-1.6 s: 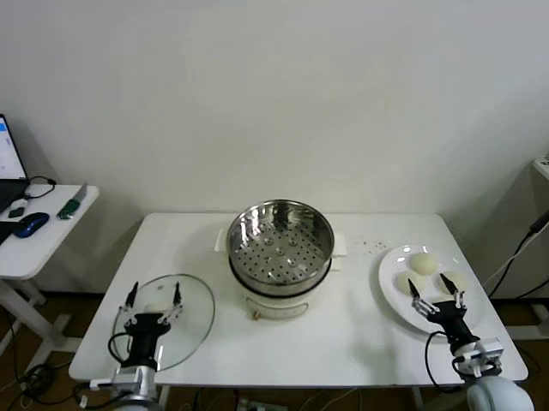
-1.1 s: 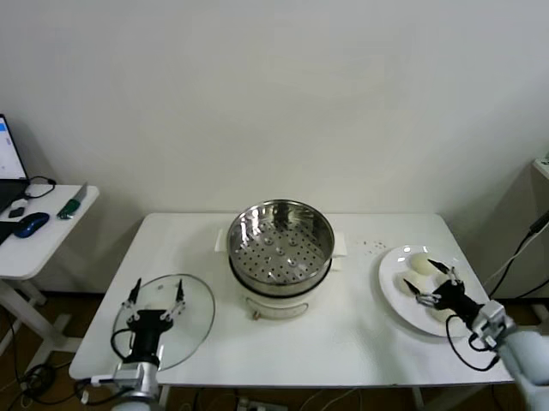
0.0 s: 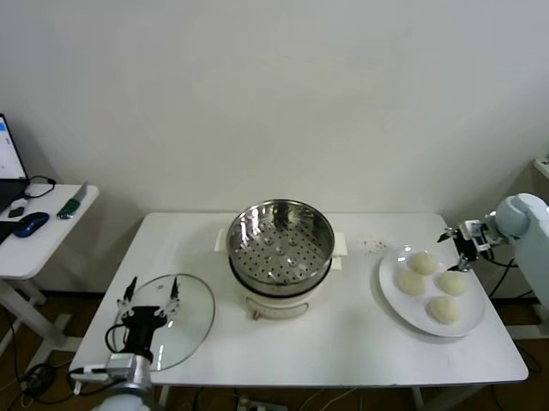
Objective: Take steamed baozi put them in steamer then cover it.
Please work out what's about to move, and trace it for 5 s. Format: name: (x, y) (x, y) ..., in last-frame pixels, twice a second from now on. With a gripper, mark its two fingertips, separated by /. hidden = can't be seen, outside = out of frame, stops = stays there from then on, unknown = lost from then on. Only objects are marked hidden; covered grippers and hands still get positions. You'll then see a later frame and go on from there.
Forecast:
white baozi: (423, 264) (423, 264) (423, 264) (423, 264) (422, 257) (389, 208) (330, 186) (291, 206) (281, 232) stops
robot's left gripper: (134, 276)/(173, 276) (133, 278)/(172, 279) (133, 281)/(172, 282) (134, 283)/(172, 284) (132, 285)/(171, 286) (131, 289)/(170, 290) (131, 295)/(171, 296) (128, 298)/(168, 299) (129, 299)/(169, 300) (126, 301)/(166, 301) (125, 301)/(165, 302)
robot's right gripper: (440, 243)/(449, 272) (426, 250)/(437, 277) (421, 250)/(432, 275) (421, 253)/(432, 277) (421, 246)/(432, 267) (382, 192)/(399, 212) (313, 179)/(337, 190) (275, 208)/(301, 210) (271, 231)/(297, 231) (270, 228)/(299, 227) (290, 198)/(319, 209)

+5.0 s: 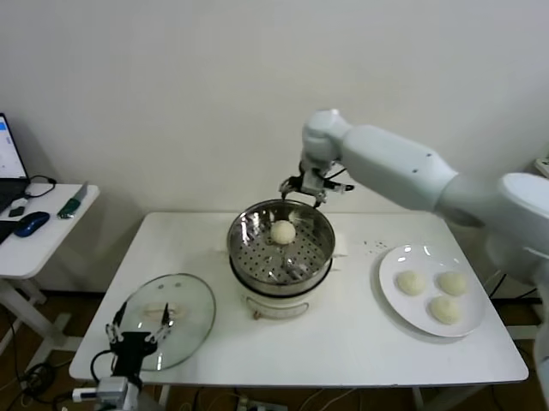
white baozi: (410, 283) (410, 283) (410, 283) (410, 283) (410, 283) (406, 275) (383, 234) (334, 203) (279, 223) (262, 248) (259, 254)
robot's left gripper: (125, 301)/(165, 302) (131, 297)/(170, 299) (125, 300)/(166, 302) (126, 302)/(166, 304) (125, 304)/(165, 306) (125, 305)/(165, 306) (132, 303)/(172, 305) (143, 299)/(183, 303) (142, 292)/(182, 296) stops
robot's right gripper: (290, 198)/(319, 209) (368, 203)/(383, 231) (408, 253)/(416, 281) (416, 268)/(423, 295) (413, 272)/(419, 298) (410, 272)/(415, 292) (388, 220)/(391, 241) (332, 191)/(335, 213) (281, 213)/(284, 235) (266, 241)/(270, 262) (265, 240)/(271, 266)

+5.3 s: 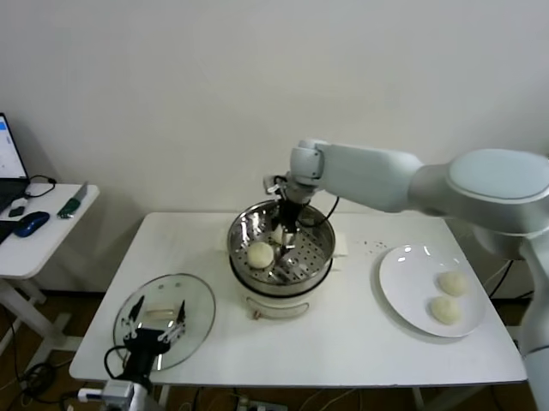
white baozi: (444, 309) (444, 309) (444, 309) (444, 309) (444, 309) (443, 309) (425, 269) (385, 223) (323, 217) (293, 250) (287, 266)
robot's left gripper: (143, 295)/(182, 299) (143, 299)/(183, 303) (142, 301)/(182, 306) (144, 305)/(183, 309) (141, 308)/(181, 313) (140, 309)/(180, 313) (143, 308)/(183, 313) (147, 312)/(186, 317) (142, 318)/(182, 323) (139, 324)/(179, 329) (140, 326)/(180, 331)
robot's right gripper: (278, 229)/(286, 255) (343, 218)/(353, 245) (413, 261)/(426, 290) (444, 288)/(458, 318) (443, 294)/(458, 323) (441, 300)/(453, 323) (431, 281)/(445, 302) (379, 210)/(400, 225) (305, 210)/(331, 215) (279, 254)/(305, 253) (273, 269)/(303, 267)

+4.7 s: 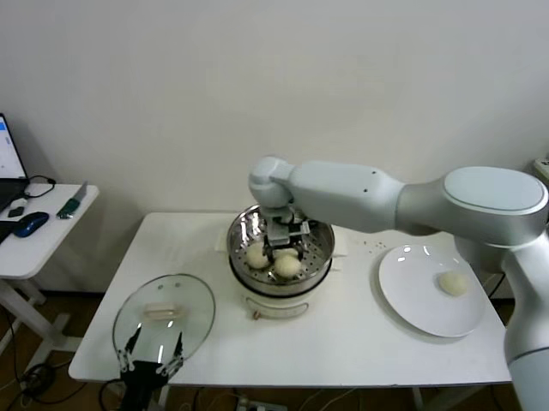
white baozi: (452, 283) (452, 283) (452, 283) (452, 283) (452, 283) (452, 283) (452, 283) (448, 274) (443, 266) (395, 210) (344, 198)
robot's left gripper: (139, 326)/(179, 330) (141, 327)/(180, 331) (141, 324)/(180, 329) (141, 320)/(180, 325) (142, 320)/(182, 324) (143, 322)/(183, 326) (138, 324)/(179, 327) (136, 324)/(177, 326) (141, 322)/(182, 325) (152, 320)/(192, 327) (152, 313)/(193, 322)
robot's right gripper: (277, 264)/(303, 262) (272, 267)/(305, 265) (285, 231)/(317, 237) (357, 209)/(378, 234) (424, 248)/(439, 276) (450, 262)/(464, 290) (453, 268)/(466, 296) (451, 275)/(461, 296) (443, 260)/(451, 279) (395, 205)/(401, 224) (346, 190)/(352, 210)

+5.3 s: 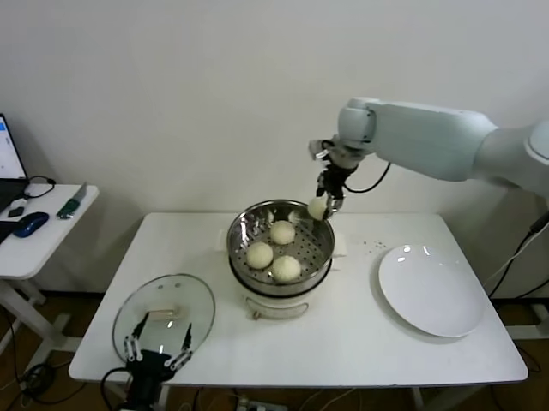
white baozi: (319, 209) (309, 235) (306, 247) stops
robot's left gripper: (148, 312)/(189, 322) (142, 314)/(183, 323) (142, 315)/(183, 323) (141, 315)/(181, 323) (140, 307)/(180, 315) (138, 293)/(179, 299) (134, 288)/(175, 295) (135, 287)/(166, 305) (156, 294)/(169, 315) (159, 292)/(166, 313) (156, 281)/(163, 302)
robot's right gripper: (321, 201)/(327, 220) (309, 229)/(315, 247) (308, 235)/(317, 259) (309, 222)/(318, 247) (312, 188)/(315, 217) (336, 179)/(323, 207) (367, 195)/(343, 213) (402, 239)/(375, 249) (417, 270)/(388, 276) (420, 277)/(391, 282) (413, 281)/(385, 287)

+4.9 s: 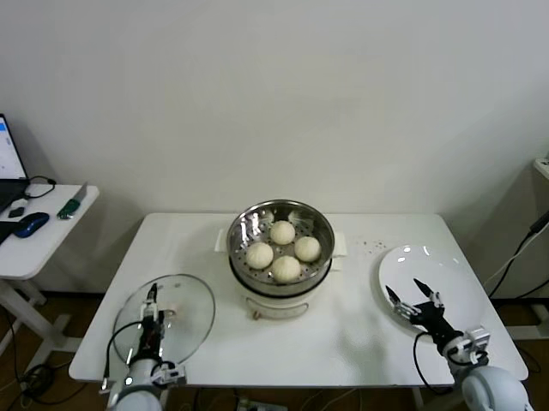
glass lid with white handle: (164, 322) (164, 321) (159, 318) (143, 295) (160, 256) (197, 231) (255, 233) (280, 240) stops
robot's left gripper: (156, 283)/(163, 304) (160, 281)/(164, 295) (159, 285)/(160, 288) (143, 263)/(144, 265) (134, 217)/(135, 219) (192, 191)/(193, 194) (254, 197)/(254, 200) (282, 202)/(282, 205) (283, 206)/(283, 208) (280, 207)/(280, 210) (279, 208)/(279, 215)
robot's right gripper: (415, 280)/(386, 287) (409, 283)/(381, 291) (408, 283)/(380, 291) (411, 278)/(383, 287) (409, 270)/(381, 280) (410, 265)/(382, 275) (418, 266)/(390, 276) stops

